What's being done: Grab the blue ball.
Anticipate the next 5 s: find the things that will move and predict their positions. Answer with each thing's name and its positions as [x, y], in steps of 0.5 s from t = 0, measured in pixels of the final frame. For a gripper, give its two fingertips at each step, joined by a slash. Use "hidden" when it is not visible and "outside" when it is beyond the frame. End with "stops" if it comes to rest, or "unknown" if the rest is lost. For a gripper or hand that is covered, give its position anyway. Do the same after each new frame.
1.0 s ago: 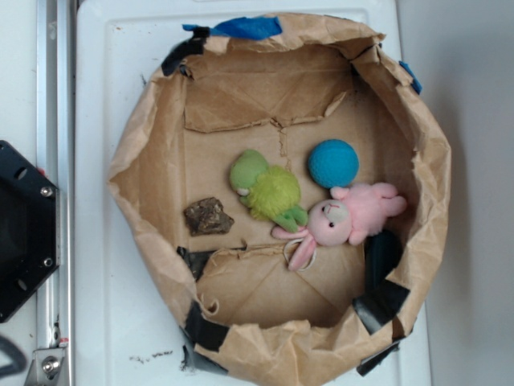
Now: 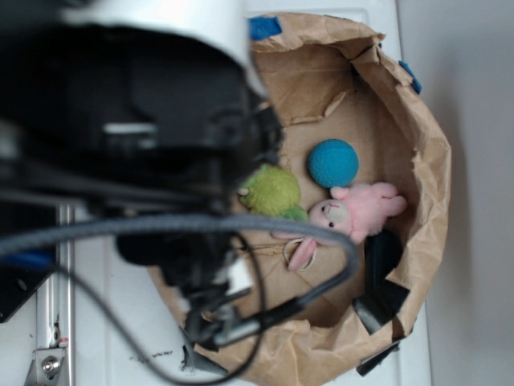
black robot gripper: [234, 269]/[153, 179] [257, 263]/[183, 167] [283, 245]/[209, 153] [301, 202]/[221, 133] [318, 174]/[237, 120] [334, 172]/[258, 120] [350, 169]/[279, 119] [349, 179]/[280, 131] [357, 182]/[291, 132] [351, 179]/[294, 134] [345, 170]/[305, 138]

